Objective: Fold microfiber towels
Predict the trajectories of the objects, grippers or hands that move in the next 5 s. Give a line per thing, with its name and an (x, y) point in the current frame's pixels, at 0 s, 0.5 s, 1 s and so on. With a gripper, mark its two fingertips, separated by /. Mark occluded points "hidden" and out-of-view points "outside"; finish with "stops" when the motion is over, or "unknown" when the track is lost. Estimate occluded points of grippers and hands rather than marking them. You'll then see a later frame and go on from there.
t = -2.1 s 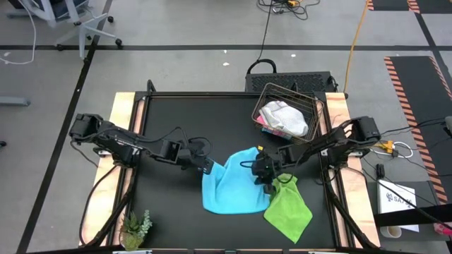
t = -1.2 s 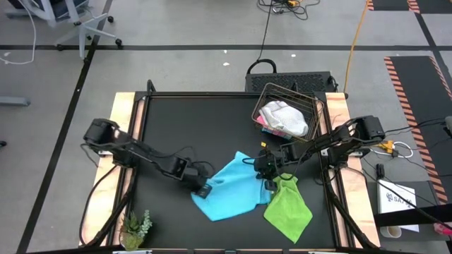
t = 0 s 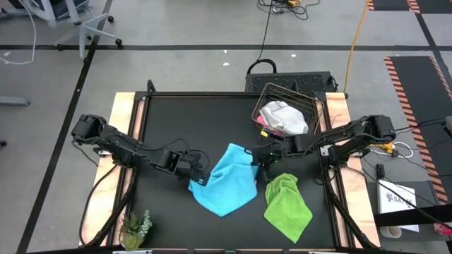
blue microfiber towel: (225, 182) (238, 178) (234, 178) (230, 178) (216, 178) (213, 178) (213, 178) (216, 177) (219, 176) stops
robot's left gripper: (201, 175)/(202, 176) (202, 173)/(203, 174) (212, 178)/(213, 179) (202, 185)/(203, 185) (190, 175)/(191, 176) (198, 174)/(199, 174) stops
robot's right gripper: (250, 165)/(250, 165) (256, 163)/(256, 163) (249, 160)/(249, 160) (255, 161)/(255, 161) (257, 154)/(257, 154) (249, 168)/(249, 168) (245, 169)/(245, 169) (244, 169)/(244, 169) (260, 161)/(260, 161) (259, 166)/(259, 166) (257, 174)/(257, 174)

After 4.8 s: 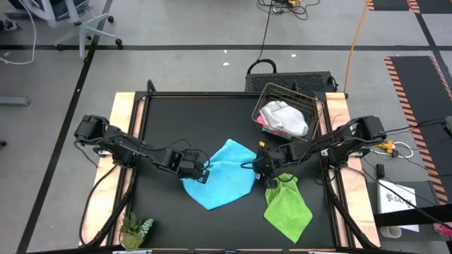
blue microfiber towel: (222, 176) (222, 176) (222, 176) (222, 176) (227, 175) (234, 174) stops
robot's left gripper: (198, 173)/(199, 173) (198, 173)/(199, 173) (198, 173)/(199, 173) (198, 172)/(199, 173) (198, 172)/(199, 173) (198, 172)/(199, 173) (193, 173)/(194, 173) (186, 172)/(192, 175) (187, 177)/(194, 181) (193, 180)/(199, 183) (200, 180)/(200, 180)
robot's right gripper: (256, 173)/(256, 173) (264, 174)/(264, 174) (258, 171)/(258, 171) (257, 172)/(257, 172) (273, 170)/(273, 170) (264, 169)/(264, 169) (257, 166)/(257, 166) stops

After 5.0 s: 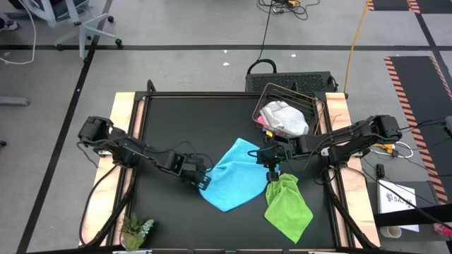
blue microfiber towel: (236, 176) (232, 165) (214, 151) (216, 141) (225, 139) (227, 139) (226, 138) (226, 138) (226, 138) (227, 140) (223, 140)
robot's left gripper: (200, 180)/(200, 180) (203, 155)/(203, 155) (196, 122)/(196, 122) (213, 113)/(213, 113) (228, 115)/(228, 115) (228, 115)/(228, 115) (228, 115)/(228, 115) (227, 116)/(228, 116) (227, 117)/(227, 117) (227, 118)/(227, 118) (219, 119)/(220, 119)
robot's right gripper: (256, 164)/(256, 164) (254, 163)/(254, 163) (241, 158)/(241, 158) (234, 145)/(234, 145) (232, 149)/(232, 147) (228, 141)/(230, 135) (218, 141)/(220, 135) (218, 134)/(221, 129) (218, 130)/(219, 128) (222, 143)/(222, 143) (252, 139)/(252, 138)

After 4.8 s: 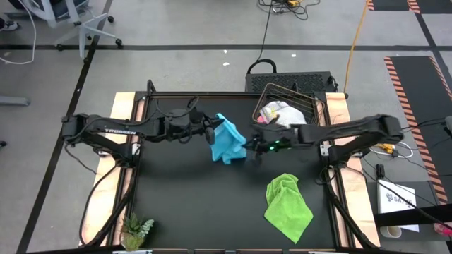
blue microfiber towel: (227, 141) (215, 140) (211, 140) (212, 136) (213, 134) (213, 134) (213, 133) (213, 133) (213, 131) (214, 128) (217, 123)
robot's left gripper: (224, 119)/(224, 119) (210, 123)/(210, 123) (210, 119)/(210, 119) (211, 110)/(212, 110) (215, 108)/(215, 109) (215, 109)/(215, 109) (215, 109)/(215, 109) (215, 109)/(215, 109) (215, 109)/(215, 110) (212, 115)/(212, 115) (202, 106)/(202, 106)
robot's right gripper: (242, 147)/(242, 147) (261, 124)/(261, 124) (242, 138)/(242, 138) (227, 142)/(227, 141) (223, 141)/(225, 134) (219, 137)/(222, 130) (217, 137)/(220, 130) (215, 140)/(218, 134) (216, 135)/(217, 133) (223, 129)/(223, 129) (248, 98)/(248, 98)

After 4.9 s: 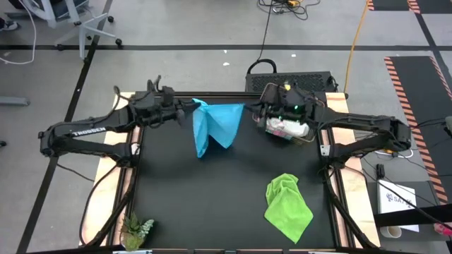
blue microfiber towel: (215, 125) (221, 116) (227, 107) (212, 97) (214, 112) (214, 119) (211, 119) (208, 119) (192, 134) (197, 136) (195, 137)
robot's left gripper: (201, 103)/(201, 104) (200, 117)/(200, 117) (192, 99)/(192, 99) (175, 76)/(175, 76) (180, 102)/(180, 102) (165, 107)/(165, 107) (174, 101)/(173, 101) (182, 96)/(182, 96) (182, 109)/(182, 109) stops
robot's right gripper: (245, 106)/(245, 105) (252, 90)/(252, 90) (260, 72)/(260, 72) (260, 71)/(260, 71) (252, 96)/(252, 96) (261, 95)/(261, 95) (256, 95)/(256, 95) (236, 119)/(236, 119) (228, 125)/(228, 119) (216, 144)/(215, 138) (210, 147)/(208, 143)

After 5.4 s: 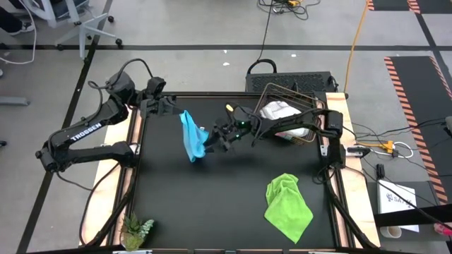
blue microfiber towel: (194, 137) (194, 137) (194, 136) (195, 135) (209, 126) (221, 100) (222, 89) (221, 85) (219, 80) (219, 93) (220, 118)
robot's left gripper: (184, 111)/(184, 111) (184, 111)/(184, 111) (184, 111)/(184, 111) (185, 110)/(184, 110) (185, 99)/(185, 99) (177, 76)/(177, 76) (181, 70)/(181, 70) (182, 75)/(181, 75) (172, 61)/(172, 61) (176, 64)/(176, 64) (186, 114)/(186, 114)
robot's right gripper: (206, 150)/(203, 145) (204, 154)/(202, 148) (203, 156)/(201, 150) (201, 152)/(201, 152) (229, 113)/(229, 113) (257, 77)/(257, 77) (249, 65)/(249, 65) (238, 86)/(238, 86) (248, 64)/(248, 64) (247, 70)/(247, 70) (239, 123)/(239, 123)

